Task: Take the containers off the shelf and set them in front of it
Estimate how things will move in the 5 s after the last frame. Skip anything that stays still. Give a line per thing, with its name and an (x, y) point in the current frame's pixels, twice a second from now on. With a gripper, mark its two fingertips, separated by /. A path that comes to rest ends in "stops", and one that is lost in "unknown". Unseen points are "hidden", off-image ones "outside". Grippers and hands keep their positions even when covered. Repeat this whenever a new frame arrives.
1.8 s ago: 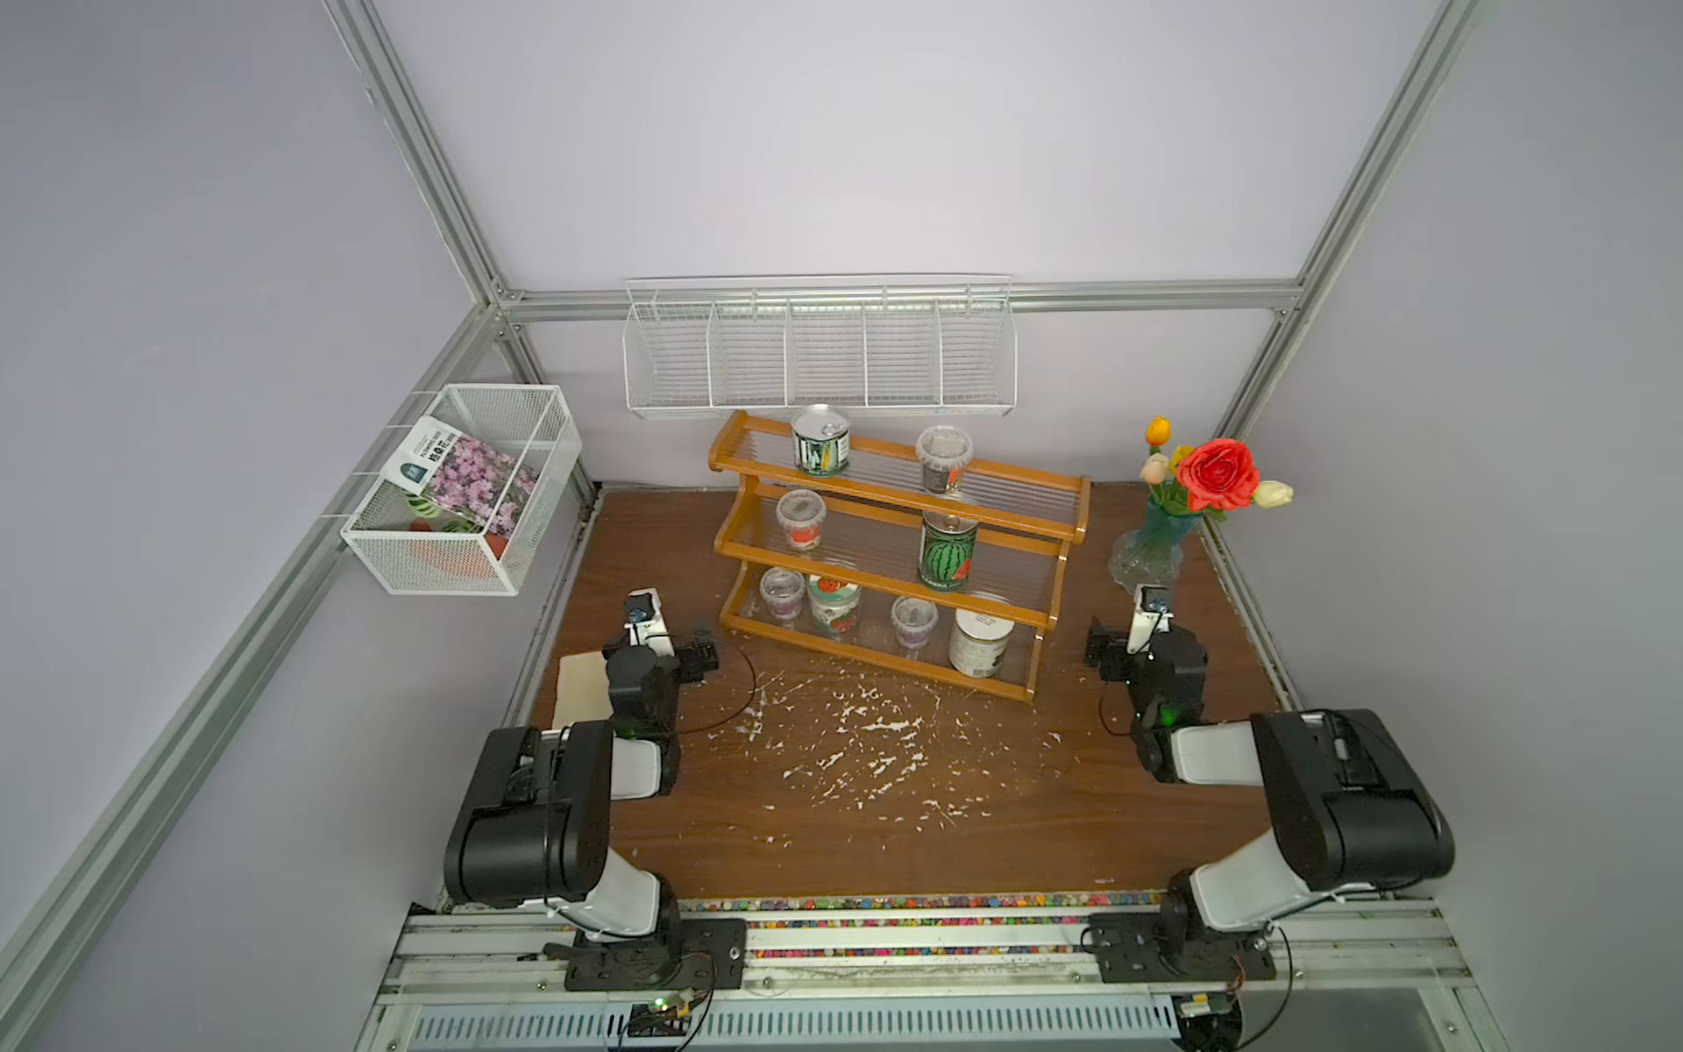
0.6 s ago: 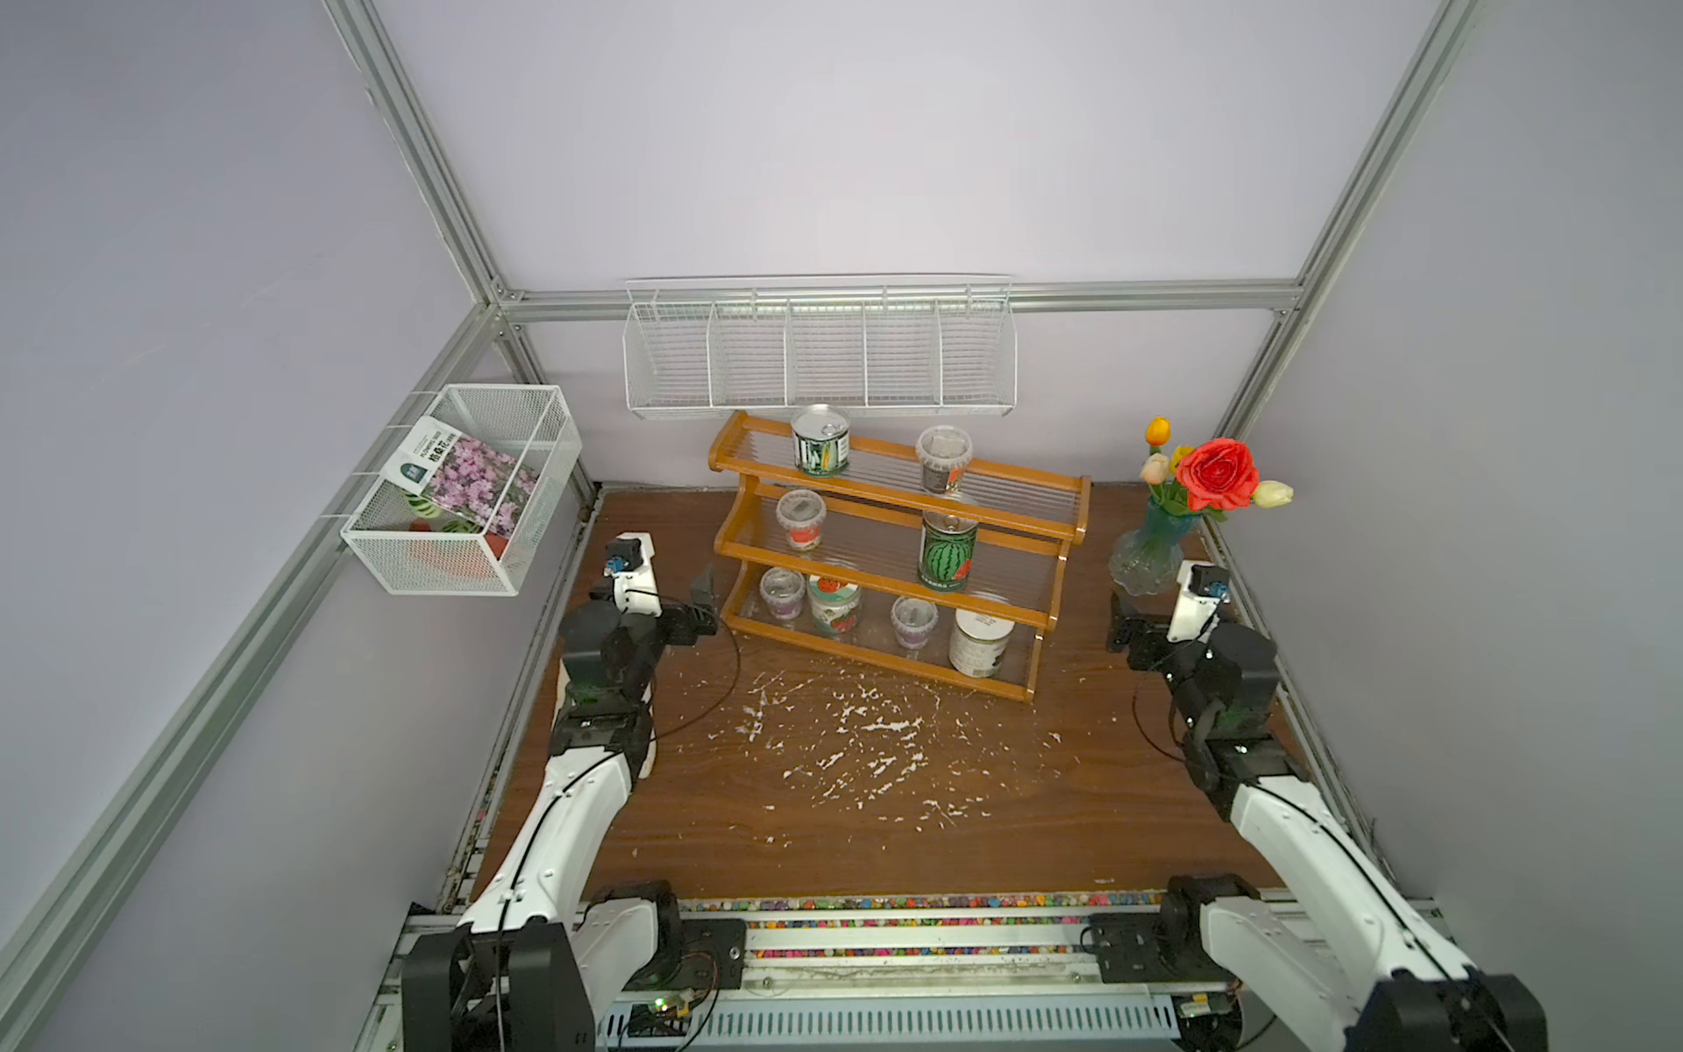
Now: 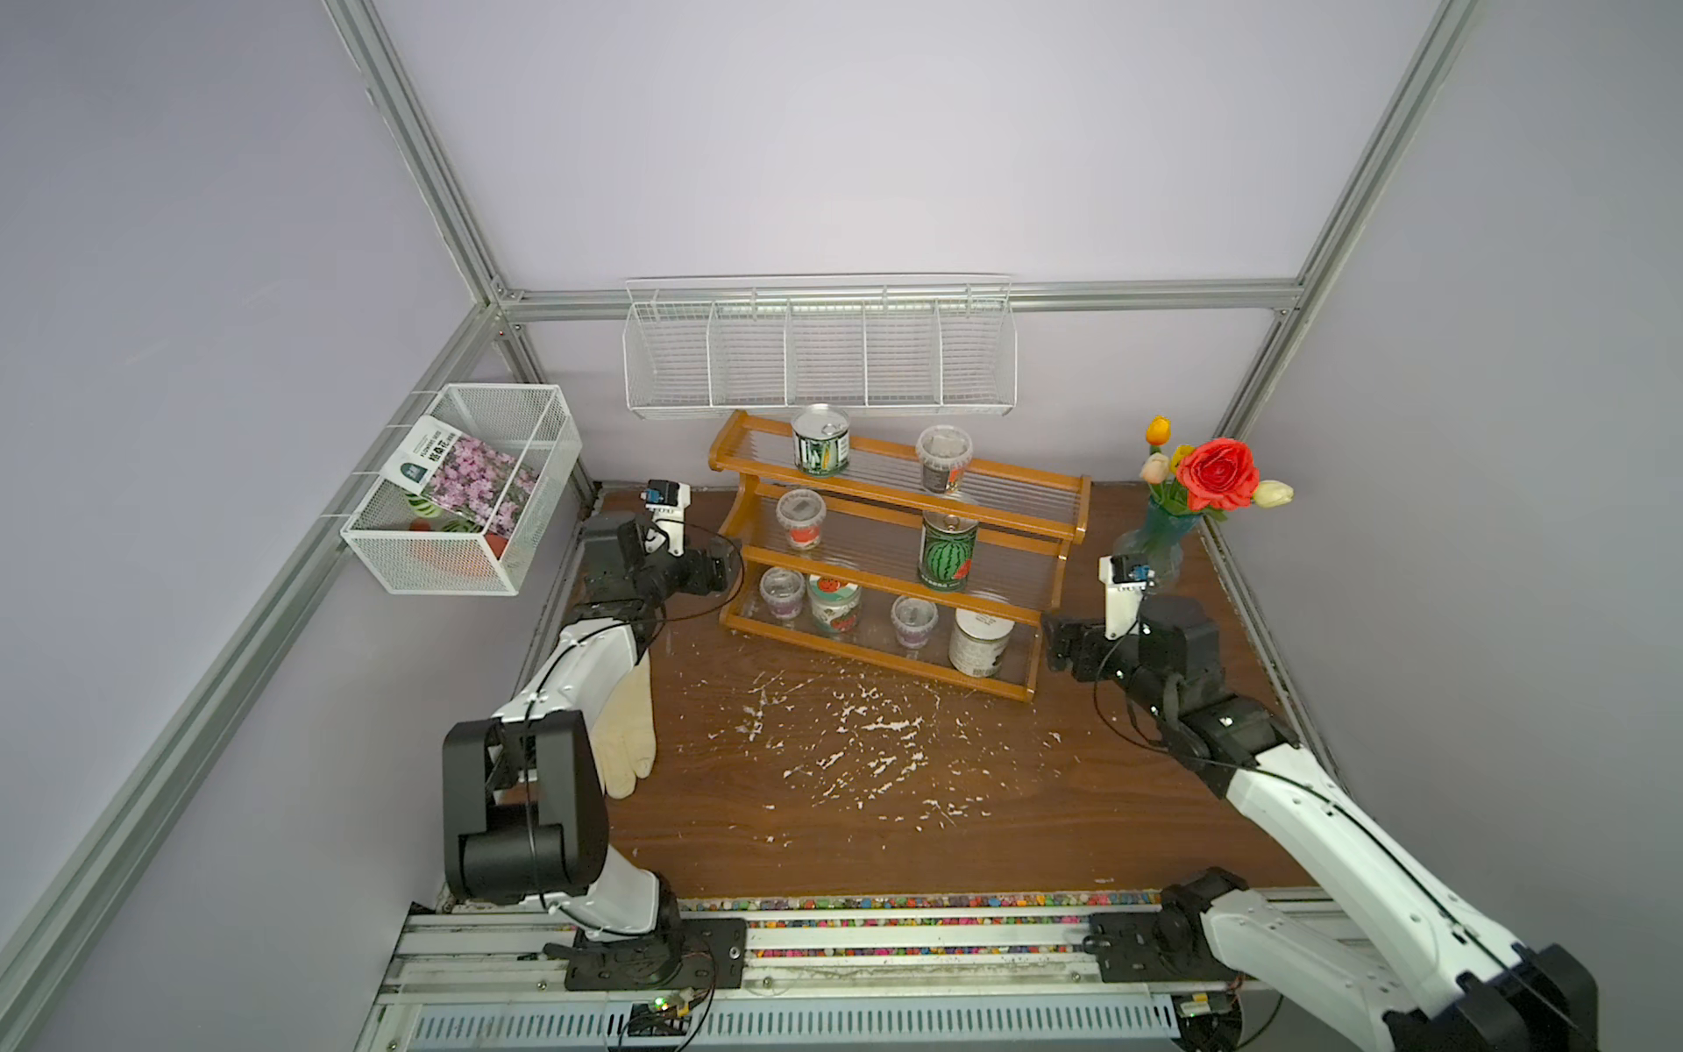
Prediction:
clear tub with purple label: (781, 594) (781, 594) (787, 596) (797, 613) stops
white can: (981, 636) (981, 636) (987, 633) (1001, 630) (1008, 619) stops
robot's left gripper: (692, 538)/(740, 545) (721, 536)/(735, 539) (725, 538)/(730, 539) (729, 563)/(734, 564) (736, 587)/(742, 588) (727, 581)/(743, 583) (691, 571)/(731, 576) (717, 487)/(771, 517) (769, 436)/(822, 466) (806, 430)/(852, 456) (831, 441)/(864, 463)
robot's right gripper: (1043, 616)/(1105, 613) (1041, 606)/(1090, 607) (1045, 593)/(1062, 593) (1063, 586)/(1073, 587) (1069, 563)/(1077, 563) (1065, 559)/(1076, 559) (1054, 561)/(1098, 555) (1030, 558)/(1077, 531) (995, 555)/(1045, 519) (984, 552)/(1034, 517) (982, 552)/(1031, 517)

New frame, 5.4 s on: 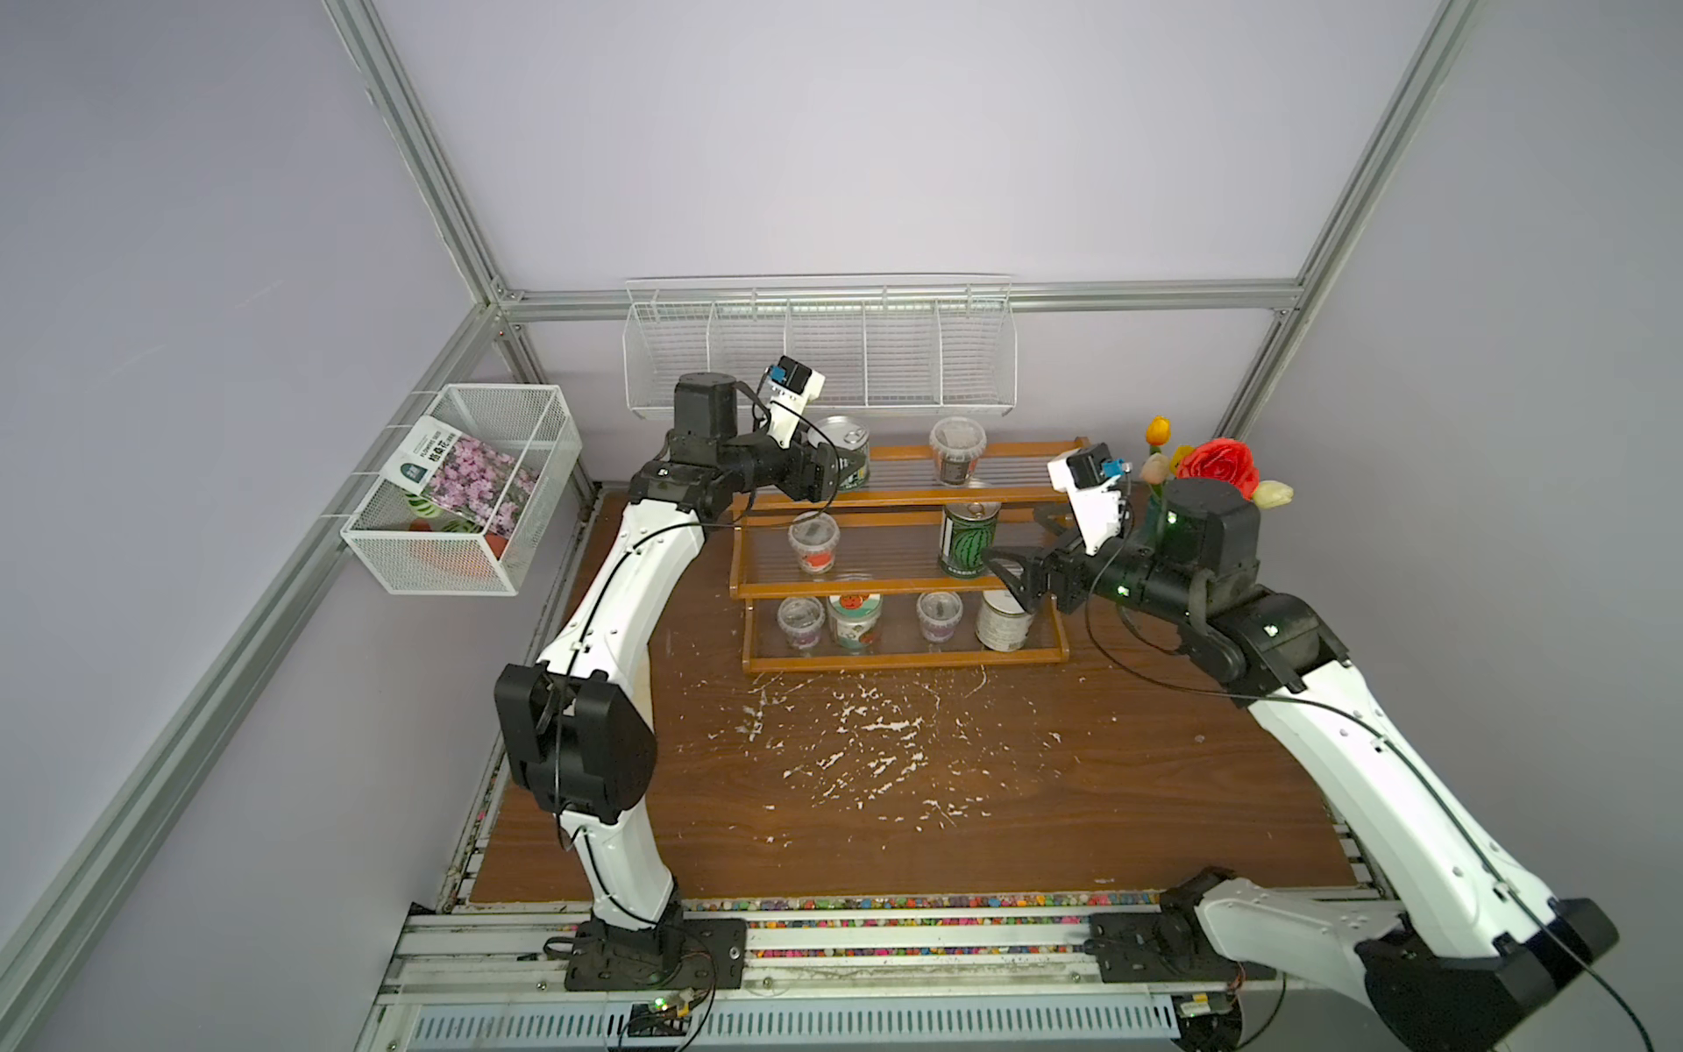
short can with green and white label: (841, 452) (839, 535) (826, 689) (797, 705) (795, 710) stops
clear tub with dark contents: (957, 450) (957, 450) (957, 450) (957, 450) (957, 450) (957, 450) (957, 450) (957, 450) (957, 449) (956, 450) (954, 490)
robot's left gripper: (830, 437)/(863, 460) (860, 537)/(896, 573) (807, 672)/(848, 694) (774, 689)/(819, 701) (774, 699)/(820, 704) (767, 702)/(819, 706) (749, 684)/(807, 687) (727, 595)/(785, 606) (731, 538)/(775, 550) (739, 529)/(779, 541) (744, 529)/(783, 542)
robot's right gripper: (982, 552)/(1031, 517) (972, 568)/(1015, 529) (948, 658)/(980, 605) (931, 670)/(964, 613) (932, 671)/(967, 614) (934, 663)/(972, 609) (966, 581)/(1015, 541) (959, 490)/(1015, 466) (932, 463)/(988, 444) (932, 452)/(971, 439) (944, 489)/(979, 467)

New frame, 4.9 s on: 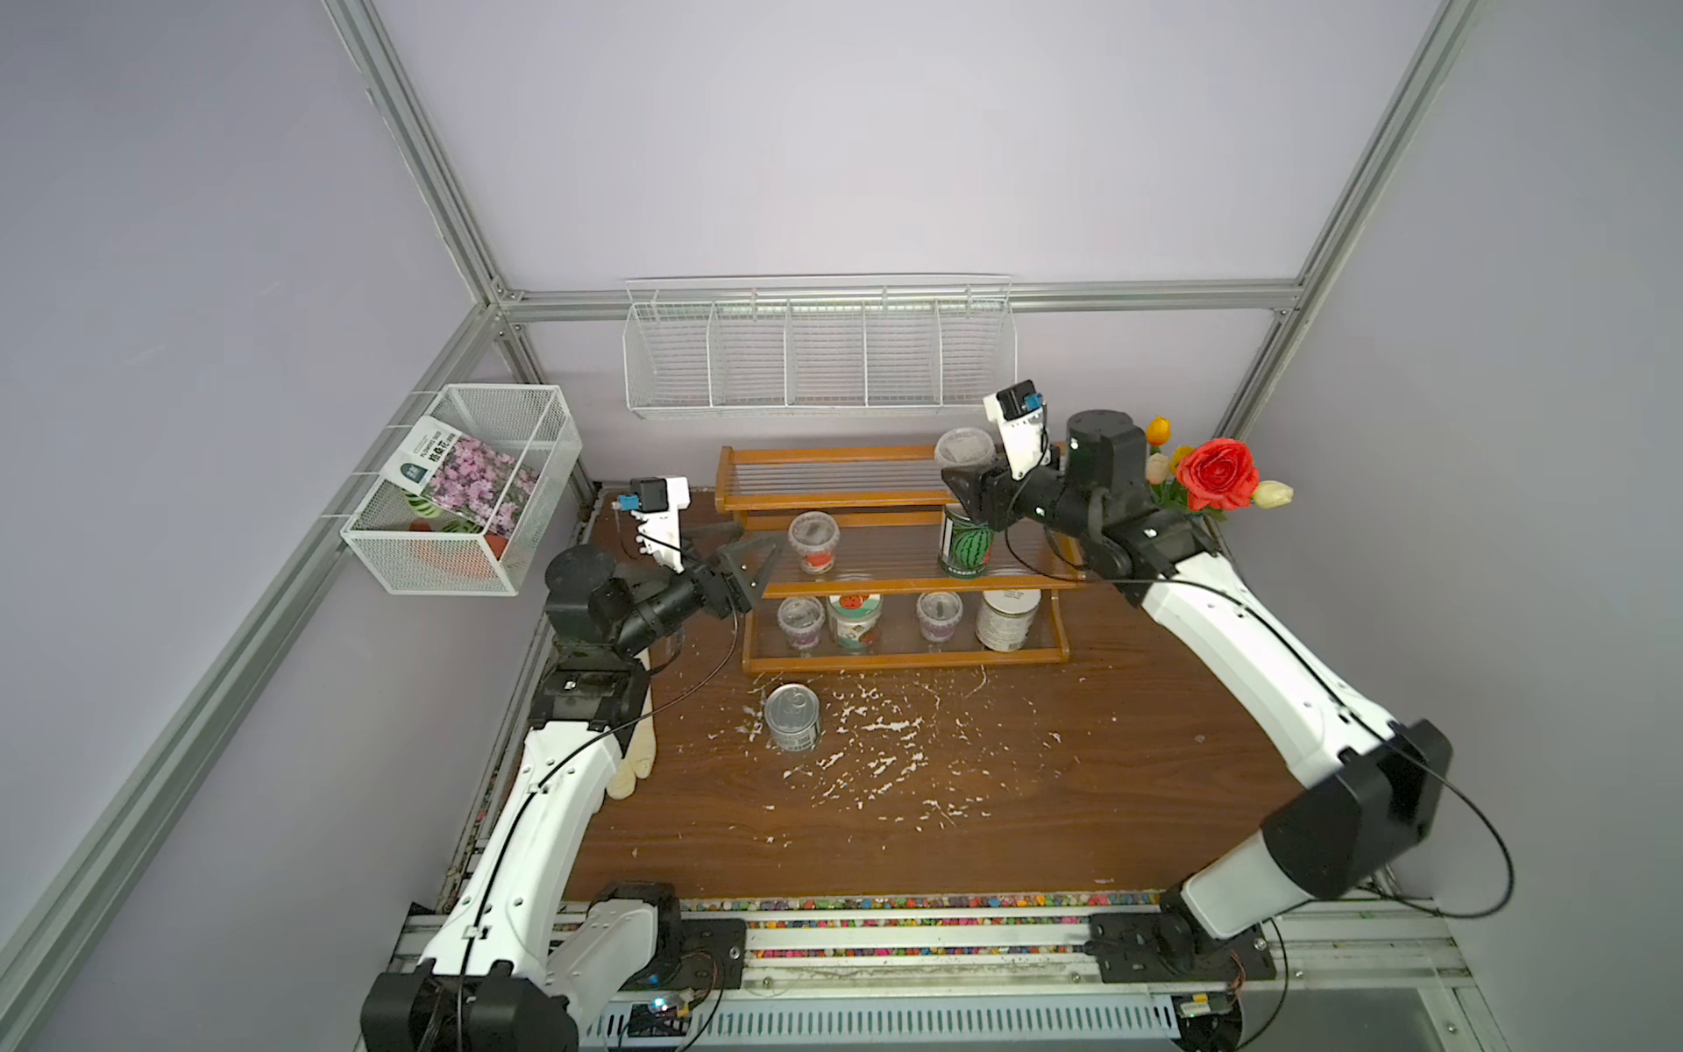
clear tub with dark contents: (963, 460) (919, 607) (881, 680) (868, 718) (877, 717) stops
robot's left gripper: (743, 527)/(782, 540) (747, 542)/(787, 557) (748, 551)/(787, 565) (749, 562)/(789, 576) (750, 568)/(790, 583) (750, 574)/(791, 589) (747, 580)/(796, 598) (787, 566)/(841, 582) (791, 540)/(845, 550) (797, 526)/(844, 534) (800, 527)/(842, 535)
robot's right gripper: (943, 473)/(979, 455) (911, 629)/(936, 599) (855, 711)/(876, 683) (858, 735)/(879, 709) (867, 736)/(891, 705) (879, 737)/(909, 703) (904, 722)/(941, 677) (956, 651)/(1006, 610) (998, 625)/(1054, 589) (1011, 621)/(1069, 586) (1012, 622)/(1069, 587)

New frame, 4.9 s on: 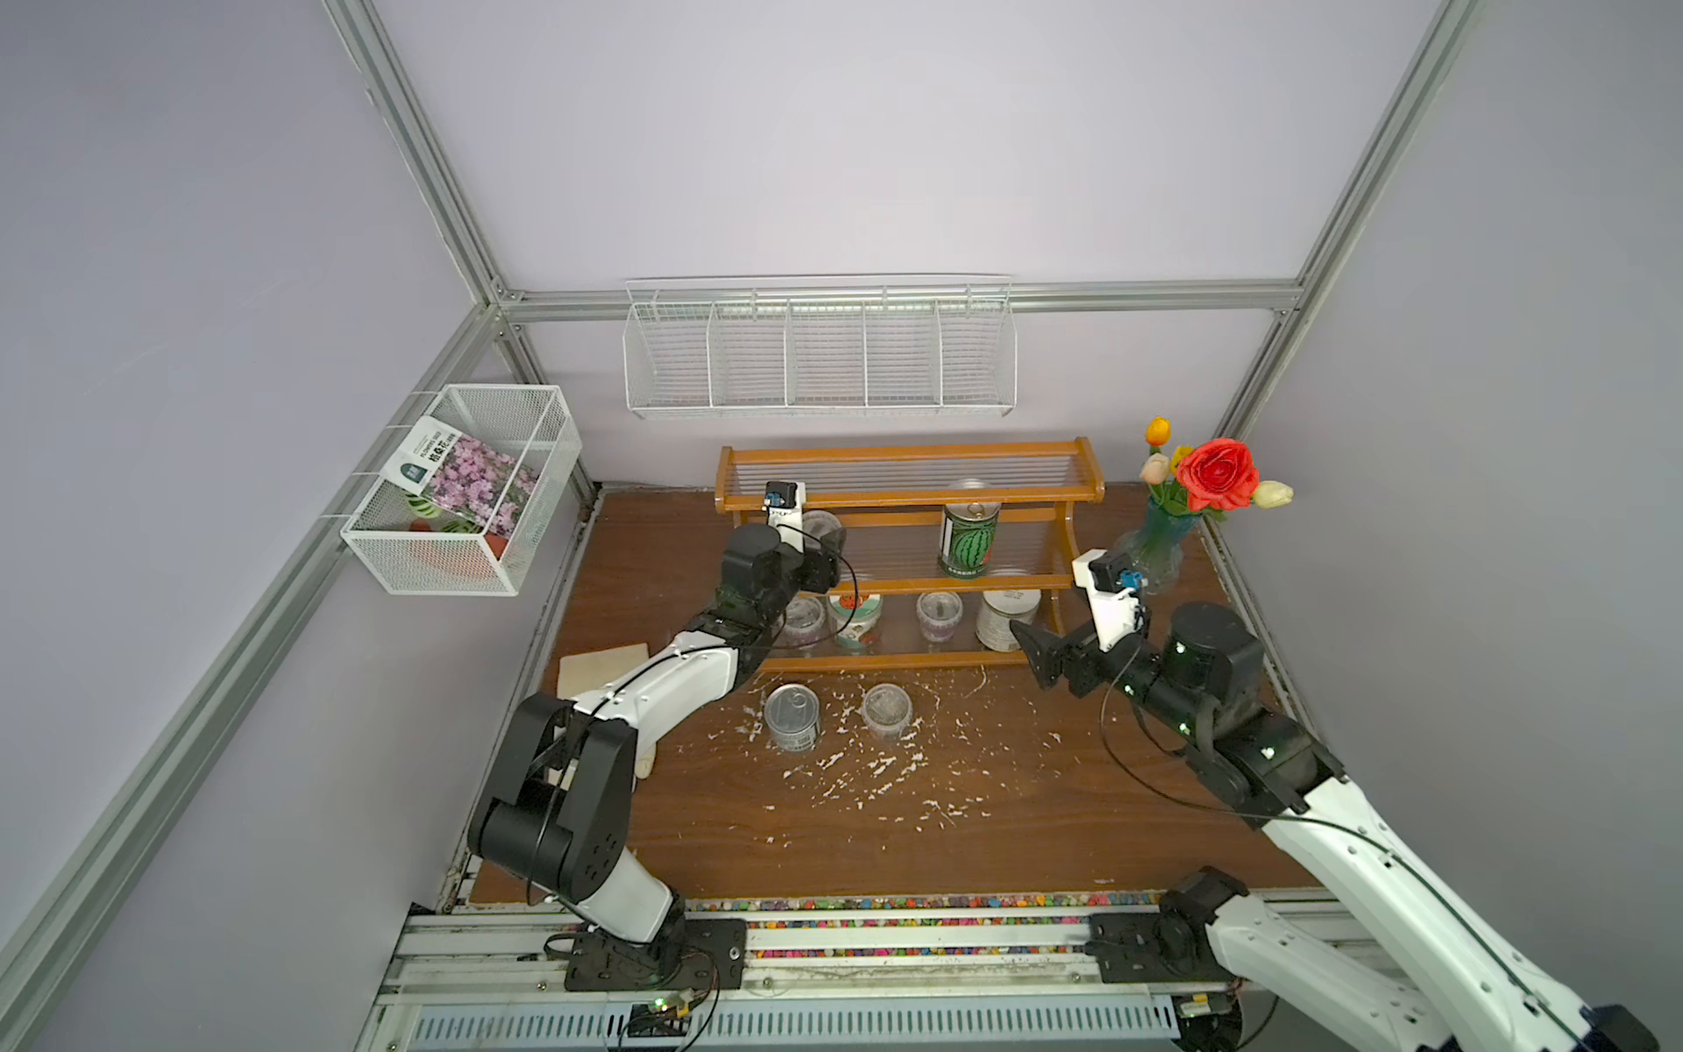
clear tub with red contents: (820, 539) (815, 539) (876, 623) (963, 718) (989, 707) (980, 715) stops
robot's left gripper: (801, 526)/(843, 533) (795, 525)/(837, 534) (861, 602)/(902, 623) (943, 695)/(984, 718) (970, 687)/(1012, 706) (961, 690)/(1005, 709) (960, 670)/(1015, 695) (913, 605)/(969, 635) (818, 582)/(869, 602) (822, 595)/(870, 615) (823, 601)/(871, 620)
robot's right gripper: (1012, 622)/(1069, 587) (1010, 623)/(1067, 587) (1008, 625)/(1063, 587) (1049, 622)/(1109, 596) (1064, 617)/(1126, 593) (1063, 621)/(1125, 597) (1058, 620)/(1117, 594) (1028, 597)/(1082, 571) (968, 558)/(1024, 538) (949, 524)/(1006, 509) (947, 518)/(991, 508)

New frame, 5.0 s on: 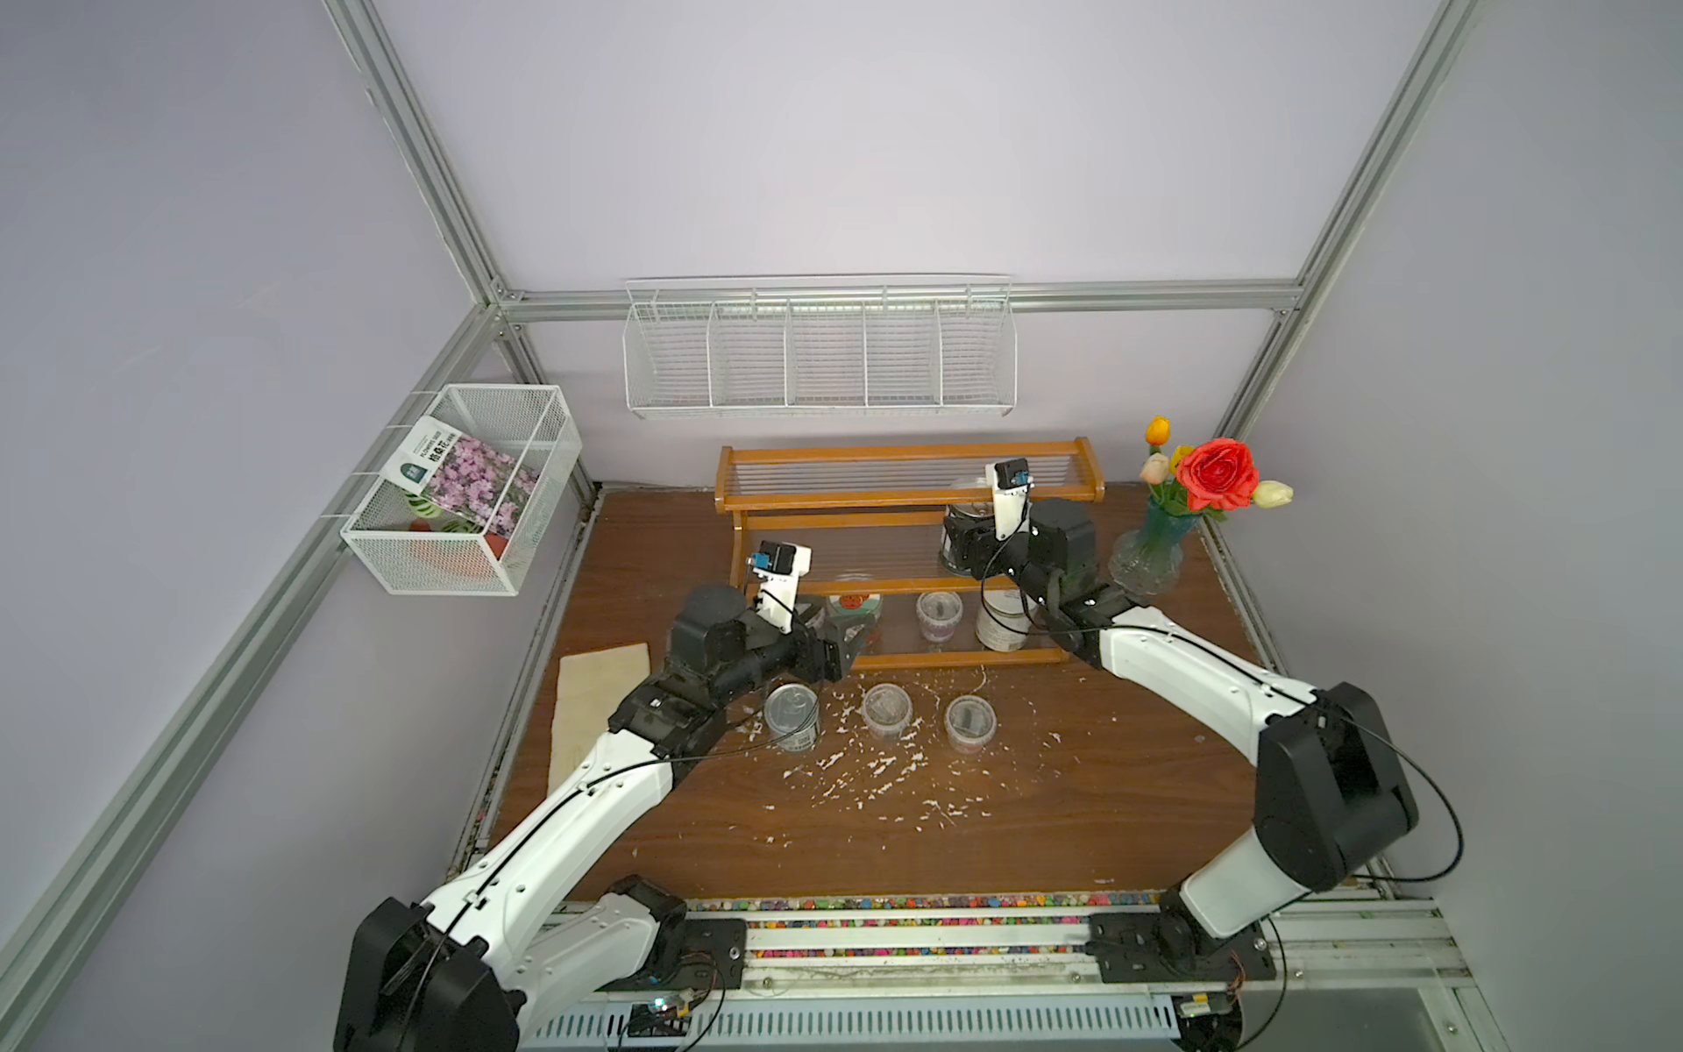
tall can with watermelon label: (968, 531) (978, 539) (1009, 589) (1051, 679) (1066, 710) stops
robot's left gripper: (823, 601)/(871, 620) (824, 604)/(871, 622) (840, 597)/(882, 618) (887, 620)/(927, 648) (889, 618)/(930, 645) (883, 620)/(925, 646) (839, 617)/(887, 640) (775, 651)/(830, 663) (774, 638)/(826, 646) (779, 625)/(831, 632) (784, 613)/(826, 619)
robot's right gripper: (947, 518)/(991, 508) (955, 532)/(999, 518) (982, 580)/(1027, 560) (1040, 688)/(1090, 671) (1042, 697)/(1093, 694) (1032, 691)/(1082, 691) (1033, 681)/(1098, 680) (1047, 638)/(1117, 633) (1057, 630)/(1128, 623) stops

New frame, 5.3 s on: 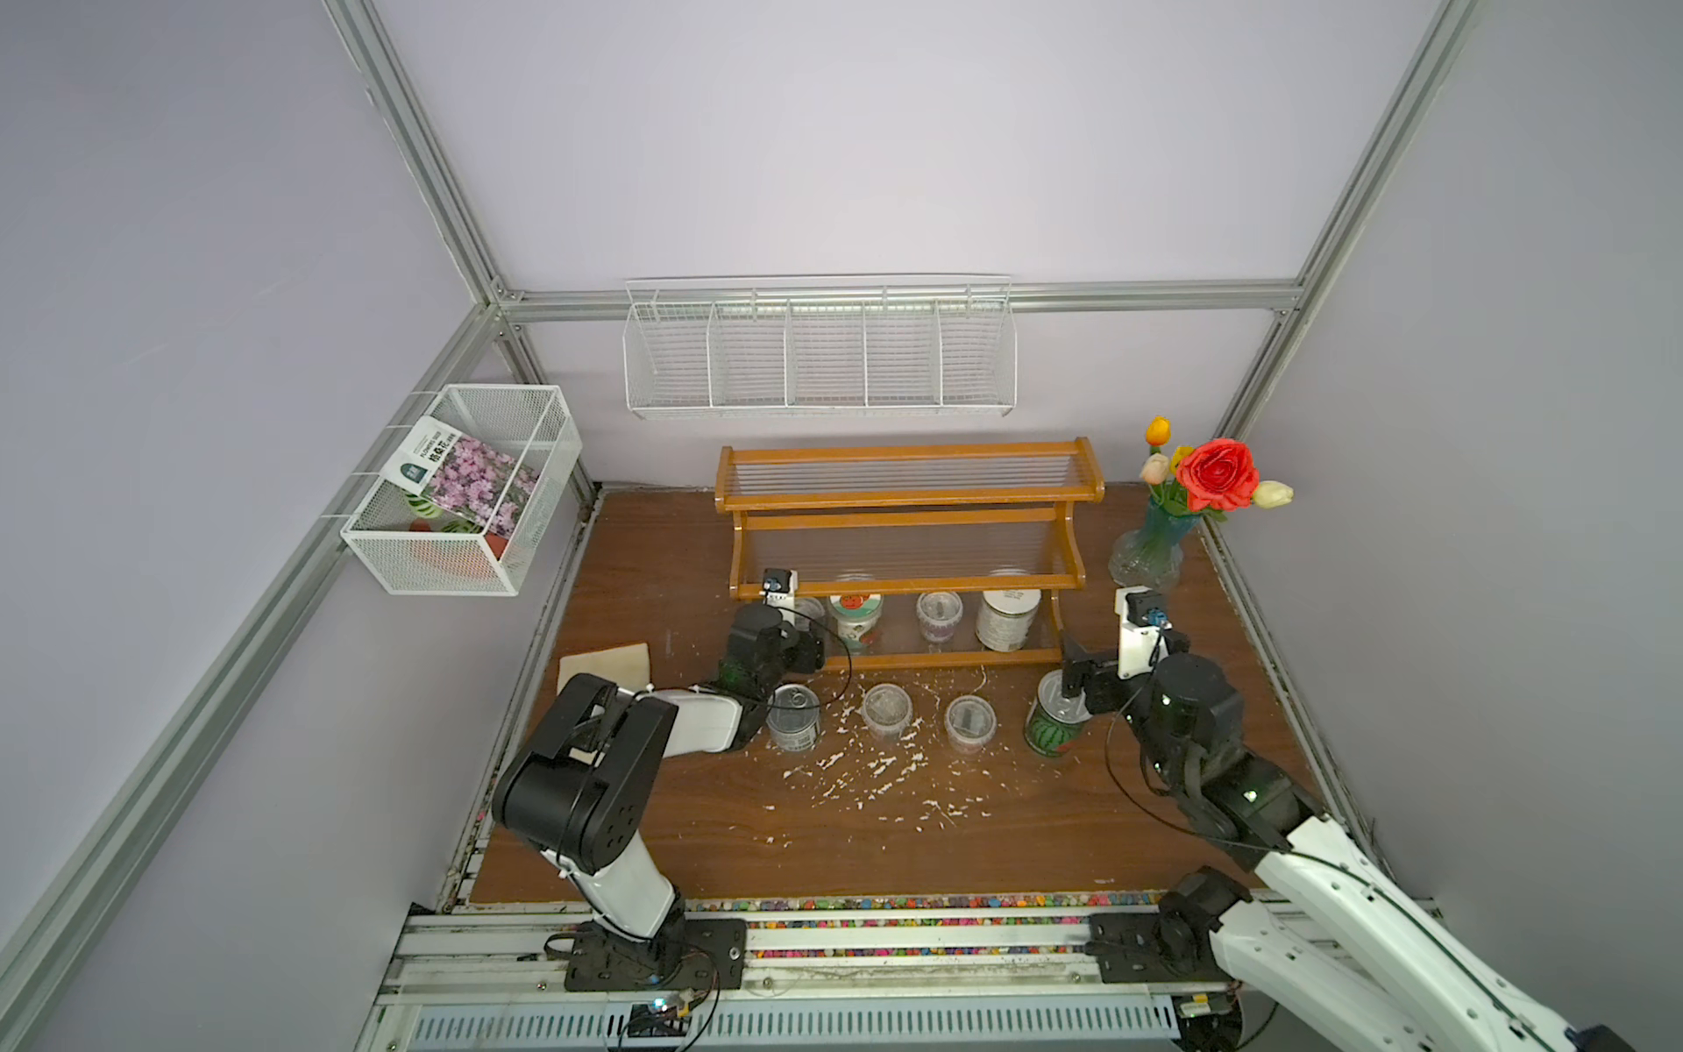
clear tub with purple label: (805, 621) (799, 630) (813, 663) (821, 723) (806, 768) (789, 789) hidden hidden (776, 807) stops
robot's left gripper: (784, 614)/(825, 621) (782, 614)/(823, 622) (786, 639)/(828, 651) (809, 727)/(853, 744) (783, 768)/(828, 778) (770, 784)/(816, 788) (760, 795)/(814, 796) (752, 786)/(812, 786) (768, 698)/(829, 707) (814, 623)/(870, 639) (821, 610)/(877, 625)
robot's right gripper: (1063, 631)/(1134, 622) (1060, 632)/(1131, 622) (1058, 628)/(1128, 616) (1042, 633)/(1109, 612) (1039, 638)/(1105, 614) (1040, 638)/(1106, 614) (1041, 638)/(1107, 614) (1040, 639)/(1106, 614) (1017, 647)/(1076, 616) (1001, 654)/(1052, 620) (1000, 653)/(1052, 620)

